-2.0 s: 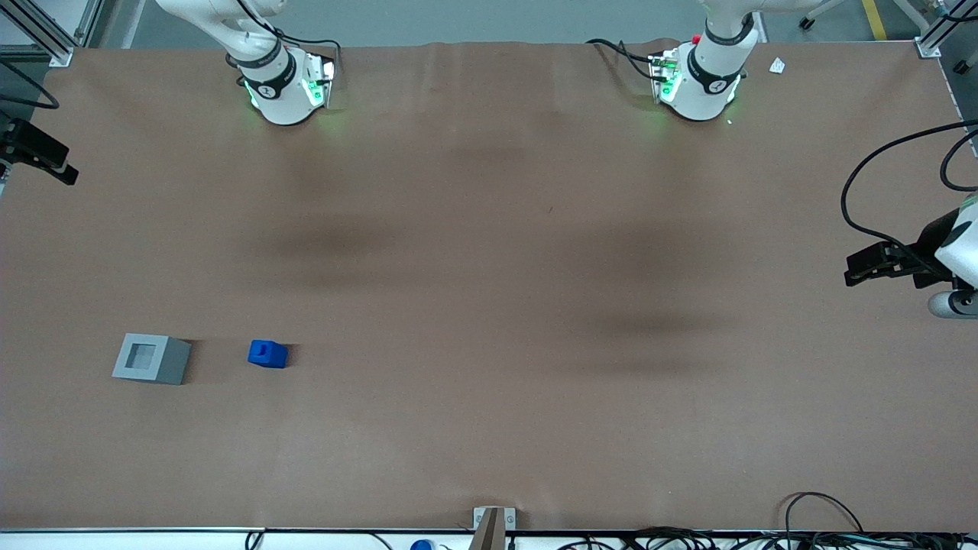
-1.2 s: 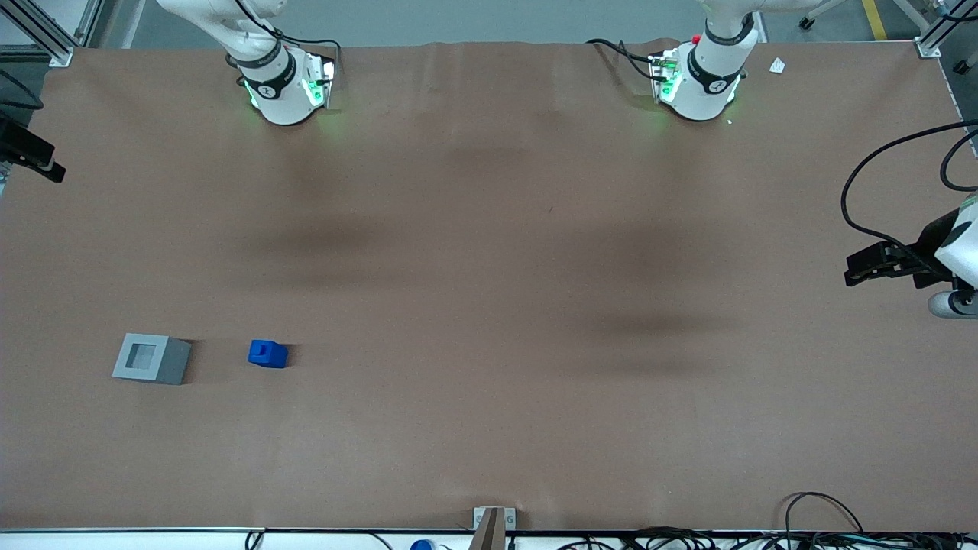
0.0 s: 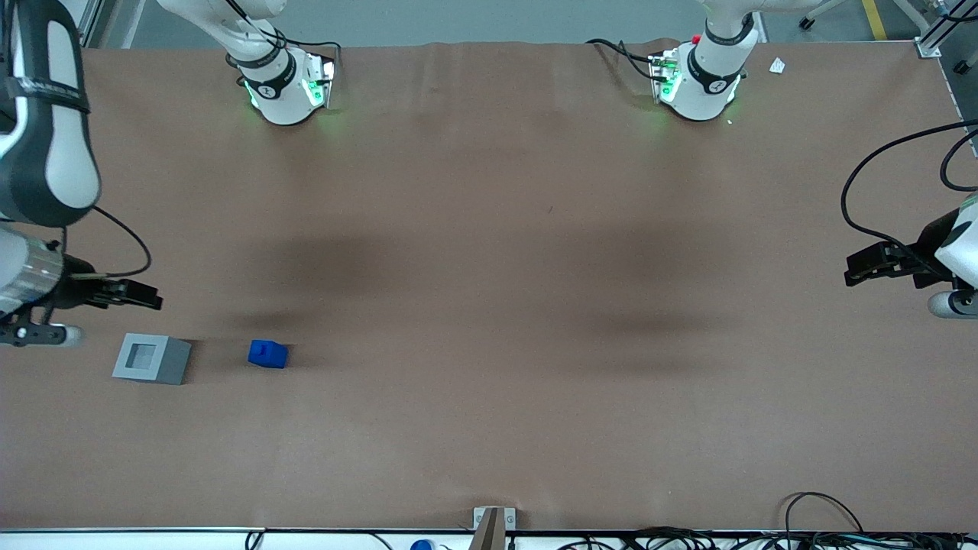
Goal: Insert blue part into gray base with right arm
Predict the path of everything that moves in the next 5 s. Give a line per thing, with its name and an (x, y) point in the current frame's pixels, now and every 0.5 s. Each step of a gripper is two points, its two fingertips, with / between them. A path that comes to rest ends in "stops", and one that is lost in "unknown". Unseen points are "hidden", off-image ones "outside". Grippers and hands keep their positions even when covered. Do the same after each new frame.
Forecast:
gripper: (110, 303)/(159, 304) (170, 324)/(215, 326) (215, 340)/(258, 345) (228, 347)/(269, 352) (240, 357)/(279, 362) (245, 357)/(285, 361) (242, 354)/(283, 359) (240, 356)/(281, 361) (238, 354)/(279, 359) (243, 352)/(282, 357) (247, 351)/(284, 355)

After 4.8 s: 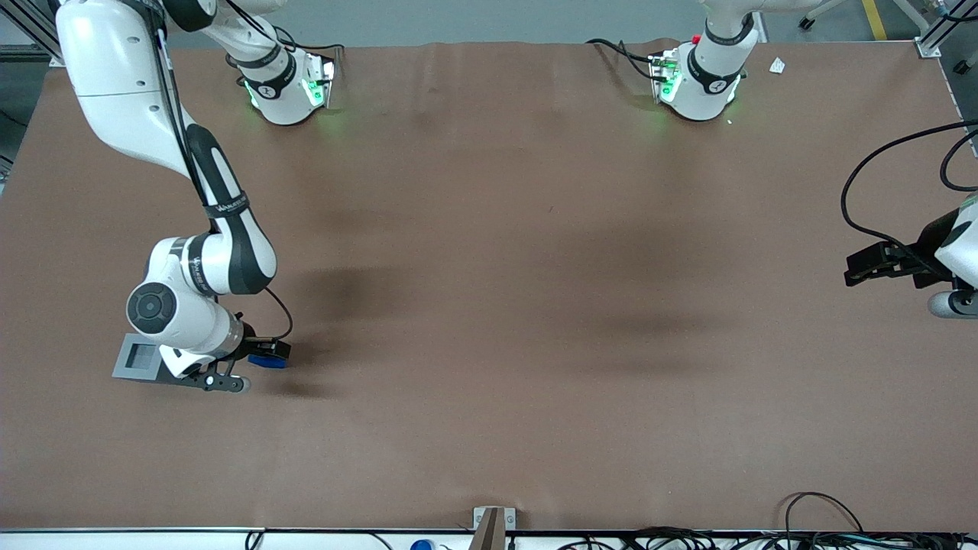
blue plastic part: (267, 353) (267, 354) (267, 354) (244, 355) (190, 360) (142, 351) (120, 343) (123, 345) stops
gripper: (246, 351)/(284, 355) (249, 351)/(282, 355) (255, 353)/(276, 355) (246, 357)/(268, 360) (173, 360)/(197, 362) (125, 353)/(149, 351) (102, 345)/(126, 342) (108, 351)/(132, 349) stops

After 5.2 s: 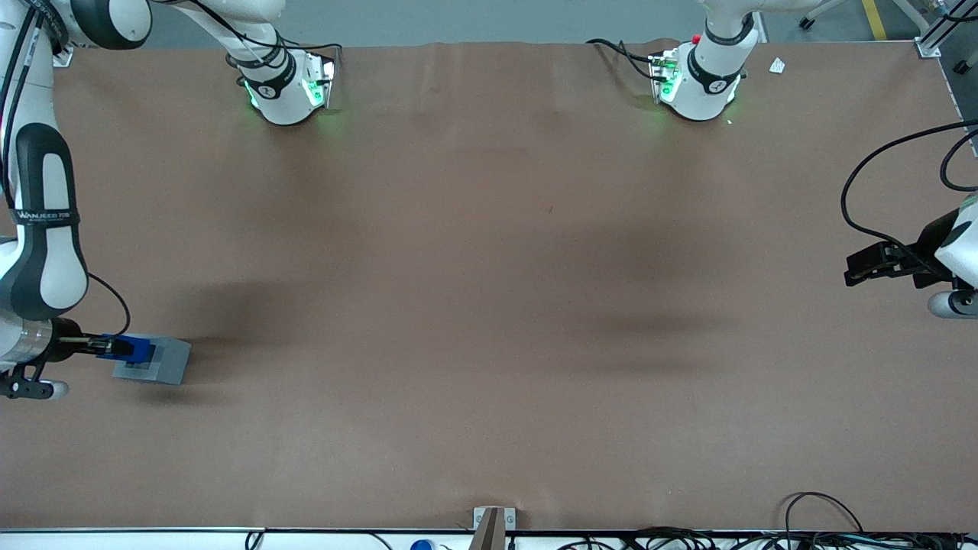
gripper: (109, 348)/(131, 350) (112, 348)/(134, 352) (113, 349)/(135, 352) (111, 351)/(134, 354) (112, 352)/(135, 354) (112, 352)/(135, 354) (112, 352)/(134, 355) (112, 352)/(134, 355) (115, 357)/(138, 359) (113, 356)/(143, 360) (108, 355)/(149, 361)

